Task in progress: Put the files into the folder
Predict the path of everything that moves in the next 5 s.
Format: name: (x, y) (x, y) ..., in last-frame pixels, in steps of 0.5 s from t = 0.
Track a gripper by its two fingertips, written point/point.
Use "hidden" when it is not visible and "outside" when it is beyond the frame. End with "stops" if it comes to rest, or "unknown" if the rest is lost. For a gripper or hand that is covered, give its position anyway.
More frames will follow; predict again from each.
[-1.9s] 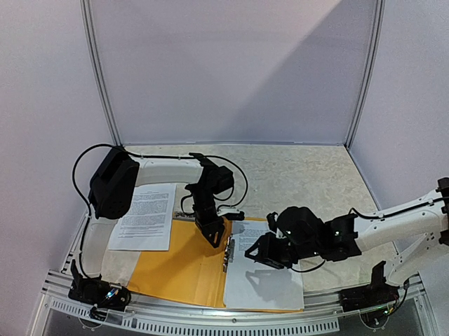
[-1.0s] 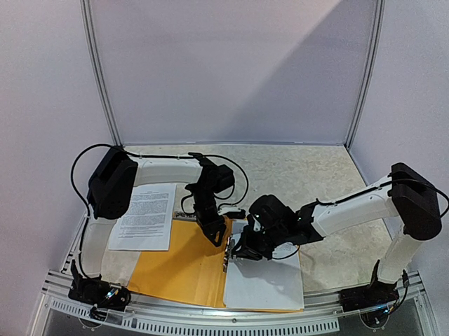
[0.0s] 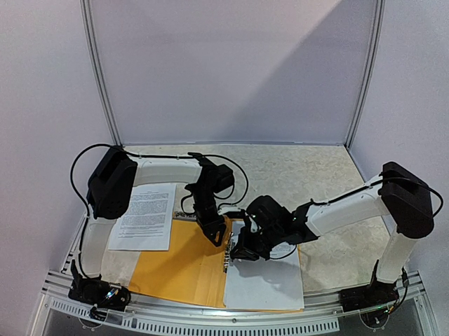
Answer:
robot's right gripper: (231, 257)/(232, 258) (232, 264)/(233, 264) (232, 261)/(235, 262) (230, 254)/(236, 257) (220, 246)/(226, 250) (216, 250)/(221, 253) (219, 256)/(222, 258) (225, 263)/(226, 265) (226, 268)/(228, 269) (226, 271)/(227, 271) (226, 272)/(227, 272)

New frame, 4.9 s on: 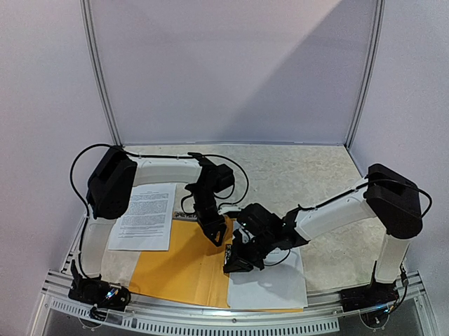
white sheets with short text: (267, 265) (267, 265) (265, 265) (265, 265) (263, 265) (260, 268) (258, 272) (260, 271) (261, 269) (261, 266) (260, 263)
robot's left gripper: (214, 239)/(219, 246) (214, 239)/(219, 246) (214, 239)/(219, 246) (213, 238)/(218, 246) (213, 238)/(218, 246) (213, 238)/(218, 246) (213, 238)/(218, 246) (214, 238)/(219, 245) (214, 237)/(221, 241) (217, 248)/(226, 252) (217, 240)/(230, 241)
robot's right gripper: (226, 272)/(227, 272) (226, 273)/(227, 273) (226, 274)/(227, 274) (223, 275)/(227, 276) (225, 276)/(225, 276) (222, 278)/(222, 278) (218, 278)/(219, 278) (221, 274)/(222, 275) (221, 274)/(222, 274) (223, 272)/(223, 272) (222, 270)/(223, 270)

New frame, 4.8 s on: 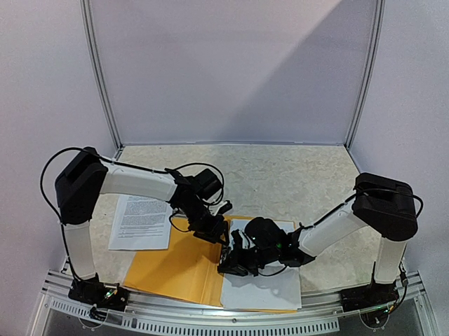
robot's left gripper: (216, 242)/(228, 244) (216, 239)/(230, 238) (215, 239)/(226, 238) (209, 249)/(219, 249) (212, 253)/(219, 252) (215, 256)/(220, 256) (217, 258)/(218, 258) stops
robot's right gripper: (223, 271)/(223, 271) (221, 269)/(222, 269) (221, 268)/(221, 268) (221, 268)/(221, 268) (221, 267)/(221, 268) (221, 267)/(221, 268) (221, 267)/(221, 268) (221, 266)/(222, 267) (219, 265)/(222, 266) (233, 263)/(236, 264) (228, 260)/(230, 261)

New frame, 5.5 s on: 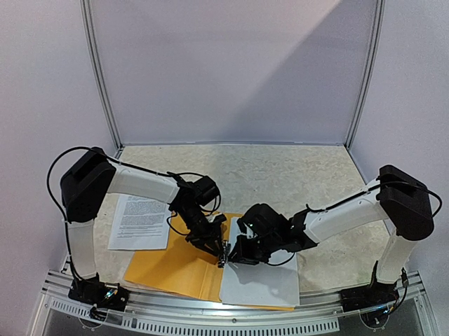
open orange clip folder: (217, 258) (217, 258) (216, 258) (216, 258) (226, 252) (238, 240) (245, 231) (245, 231) (247, 231) (251, 230) (256, 228)
white sheets with short text: (260, 262) (259, 261) (259, 261) (259, 261) (275, 247) (283, 226) (286, 213) (286, 213) (280, 210) (263, 202) (246, 193)
robot's left gripper: (217, 255)/(222, 254) (223, 241)/(230, 240) (201, 187)/(216, 187) (134, 183)/(148, 183) (130, 185)/(144, 187) (141, 197)/(153, 203) (169, 208)/(176, 214) (175, 204)/(183, 210) (172, 194)/(180, 199) (169, 200)/(177, 205) (172, 211)/(178, 217)
robot's right gripper: (229, 259)/(232, 259) (248, 249)/(252, 250) (228, 224)/(248, 225) (212, 247)/(230, 243) (228, 253)/(238, 250) (258, 227)/(267, 222) (260, 219)/(270, 211) (255, 220)/(268, 213) (258, 226)/(263, 221) (267, 228)/(267, 222) (256, 214)/(253, 203)

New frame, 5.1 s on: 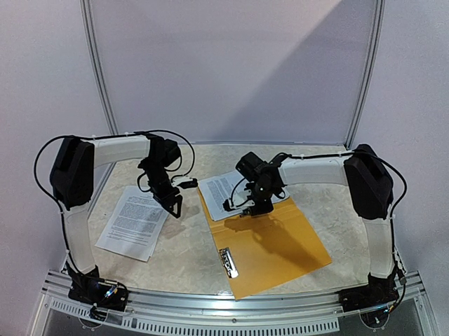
white sheets with short text: (243, 192) (243, 192) (243, 192) (243, 192) (243, 192) (243, 192) (244, 192) (250, 192) (254, 193) stops
robot's left gripper: (173, 211)/(179, 217) (183, 209)/(188, 216) (204, 219)/(209, 226) (204, 228)/(211, 233) (204, 228)/(211, 234) (204, 228)/(211, 234) (204, 228)/(211, 234) (206, 223)/(213, 228) (218, 236)/(224, 241) stops
robot's right gripper: (255, 213)/(252, 200) (247, 171)/(257, 154) (231, 268)/(240, 268) (231, 273)/(233, 274) (230, 271)/(231, 272) (224, 271)/(228, 272) (224, 273)/(225, 273) stops

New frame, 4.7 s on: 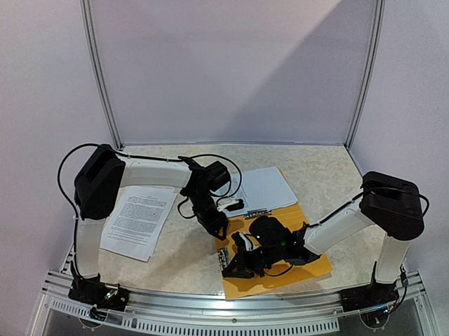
open orange clip folder: (263, 230) (262, 229) (261, 225) (260, 224) (259, 222) (258, 221) (258, 221) (257, 221) (255, 220) stops
white sheets with short text: (254, 193) (251, 192) (244, 190) (241, 189) (238, 189) stops
robot's left gripper: (217, 236)/(223, 242) (216, 237)/(222, 243) (216, 237)/(222, 244) (216, 237)/(222, 244) (217, 237)/(222, 244) (218, 234)/(223, 242) (206, 224)/(211, 232) (189, 211)/(194, 218) (172, 202)/(180, 209) (149, 201)/(162, 206) (95, 211)/(112, 214)
robot's right gripper: (226, 275)/(226, 275) (226, 275)/(228, 276) (232, 271)/(236, 272) (233, 268)/(237, 269) (230, 257)/(238, 259) (238, 258)/(242, 242) (237, 263)/(234, 250) (230, 255)/(229, 250) (220, 241)/(219, 235) (214, 221)/(216, 211) (192, 180)/(200, 176)

